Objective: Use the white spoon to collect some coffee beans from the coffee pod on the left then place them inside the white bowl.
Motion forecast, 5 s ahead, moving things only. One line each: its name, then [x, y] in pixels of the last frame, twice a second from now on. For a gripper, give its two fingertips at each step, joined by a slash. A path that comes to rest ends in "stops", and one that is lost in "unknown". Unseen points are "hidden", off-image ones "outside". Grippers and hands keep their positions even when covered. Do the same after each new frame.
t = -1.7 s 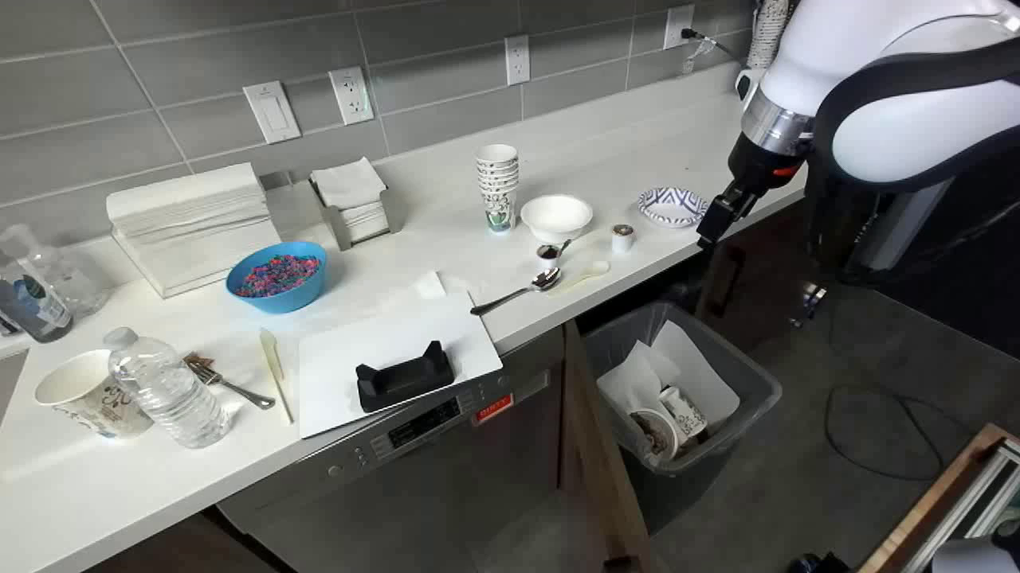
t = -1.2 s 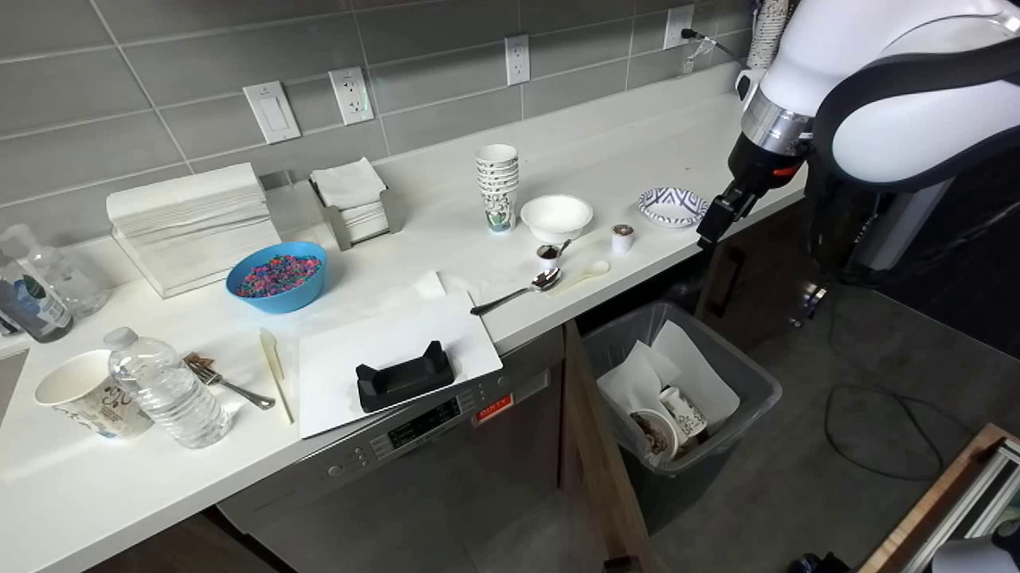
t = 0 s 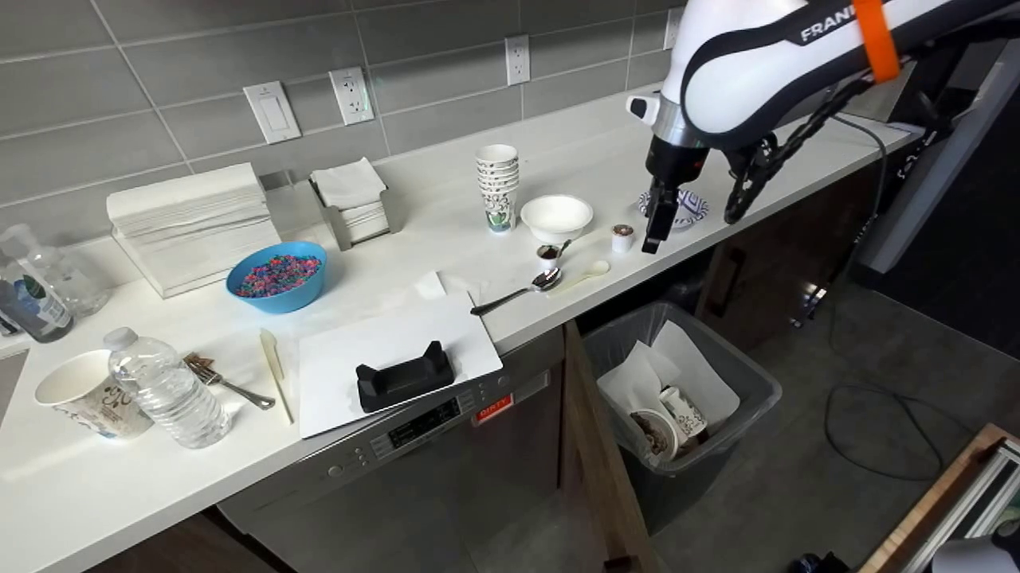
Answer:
gripper: [651, 217]/[650, 249] [619, 234]/[635, 266] [604, 241]/[630, 272] [602, 245]/[628, 274] [593, 249]/[618, 276] [582, 256]/[605, 283] [572, 258]/[592, 287] [574, 261]/[591, 286] [573, 264]/[588, 286] [578, 274]/[581, 279] [579, 273]/[582, 278]

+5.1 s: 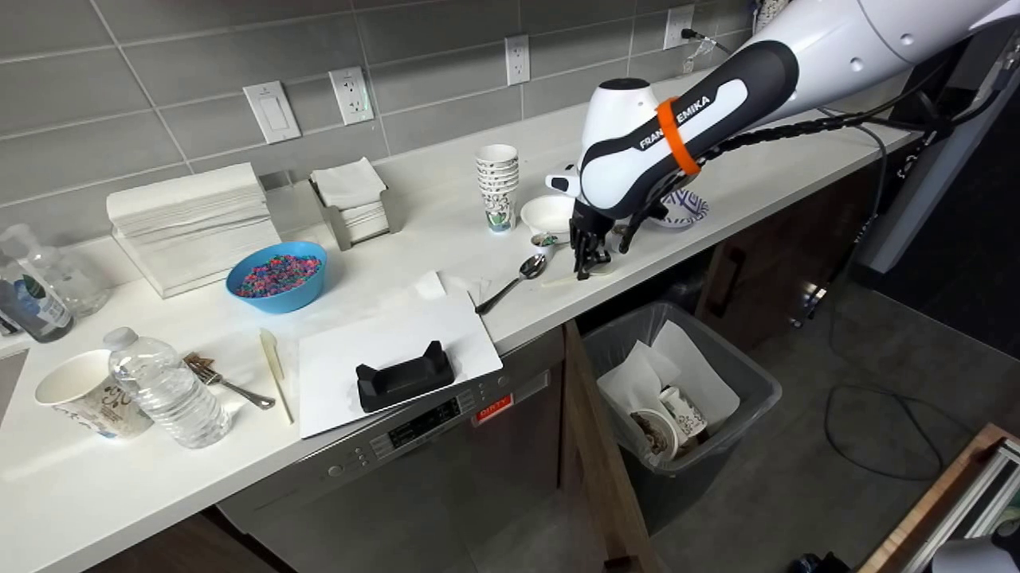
white plastic spoon: [580, 274] [580, 266] [572, 247] [548, 222] [522, 216] [510, 211] [502, 209] [500, 204] [500, 216] stops
gripper: [579, 273]/[582, 277] [577, 264]/[580, 269] [573, 242]/[577, 247] [549, 214]/[553, 219] [514, 215]/[517, 219] [512, 212]/[515, 217] [498, 206]/[501, 211] [498, 203]/[500, 208] [500, 216]/[501, 221] stops

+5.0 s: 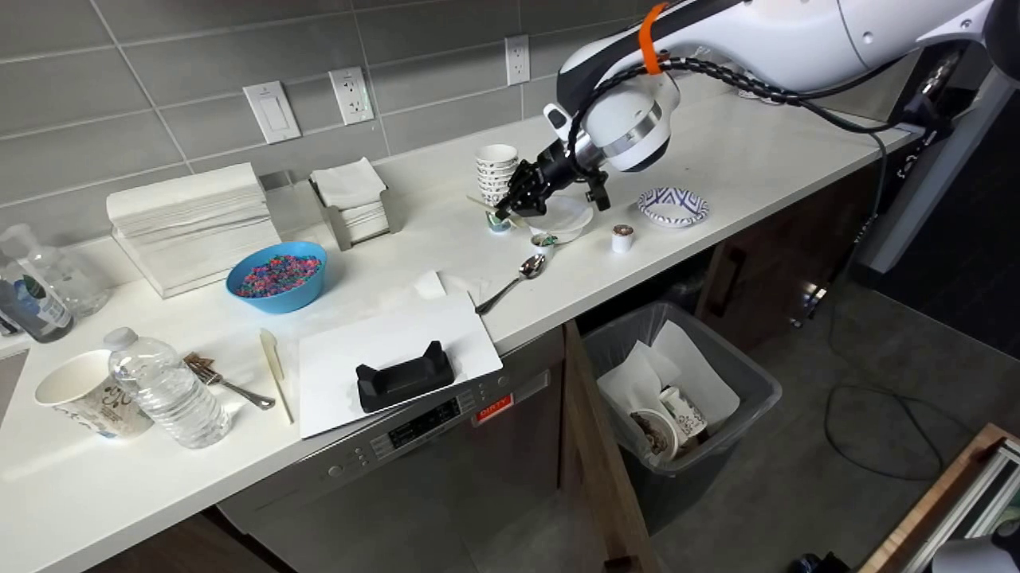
white plastic spoon: [500, 212] [506, 214] [508, 215] [511, 219] [513, 221] [516, 220] [518, 223] stops
gripper: [498, 212]/[499, 217] [504, 215]/[504, 219] [504, 218]/[505, 223] [505, 221]/[505, 226] [510, 221]/[510, 226] [512, 220]/[512, 225] [513, 222]/[514, 227] [513, 224]/[514, 229] stops

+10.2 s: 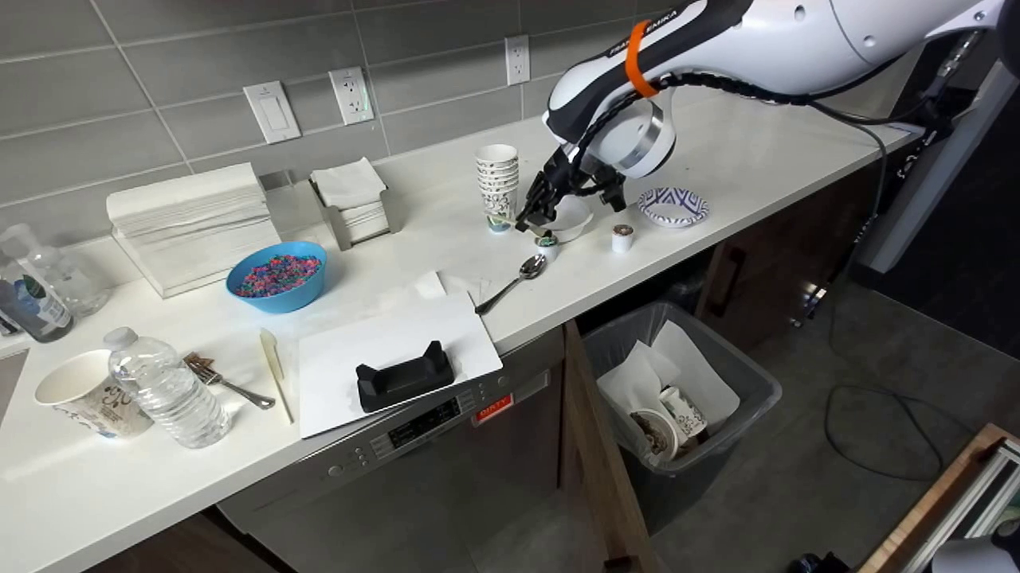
white plastic spoon: [524, 224] [523, 218] [529, 210] [537, 202] [540, 196] [543, 190] [537, 180] [532, 171] [530, 159] [529, 153] [531, 147]
dark coffee grounds: [547, 232] [547, 226] [552, 215] [560, 206] [562, 198] [564, 190] [557, 181] [551, 176] [546, 168] stops
gripper: [519, 225]/[519, 229] [520, 218]/[520, 223] [523, 207]/[523, 212] [536, 203]/[537, 207] [544, 199]/[547, 203] [540, 192]/[544, 196] [533, 181]/[537, 185] [530, 174]/[534, 178] [527, 161]/[530, 166] [523, 152]/[525, 157] [527, 148]/[529, 153]

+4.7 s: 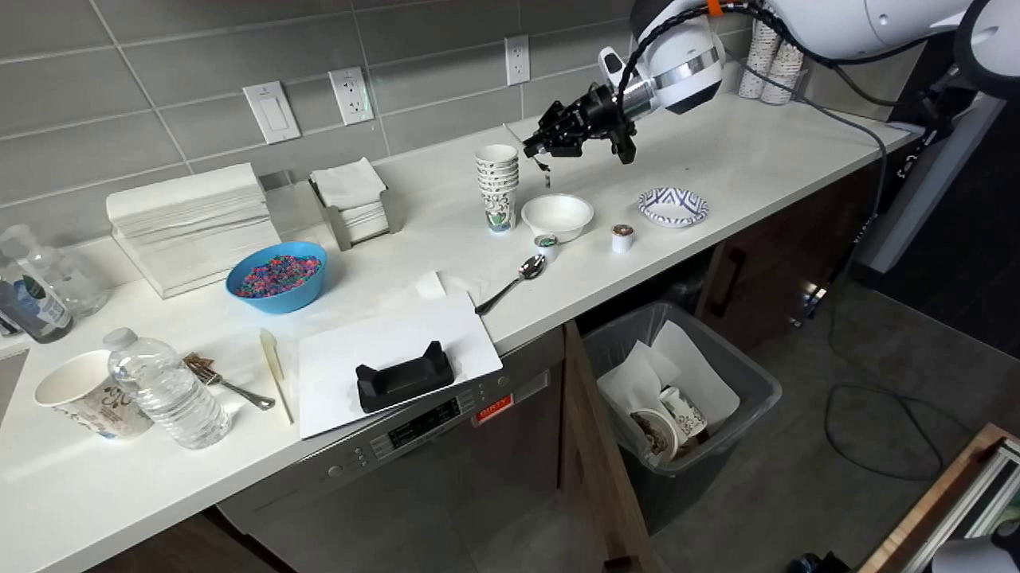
white plastic spoon: [529, 151] [533, 144] [538, 137] [543, 130] [545, 124] [544, 125] [542, 128] [538, 143] [544, 159] [571, 162] [594, 166]
gripper: [524, 151]/[526, 156] [531, 146]/[532, 151] [537, 137]/[538, 142] [540, 132]/[541, 138] [542, 127]/[543, 132] [542, 127]/[543, 132] [539, 128]/[540, 134] [532, 144]/[532, 149] [539, 164]/[540, 169] [568, 175]/[569, 180] [596, 165]/[596, 170]

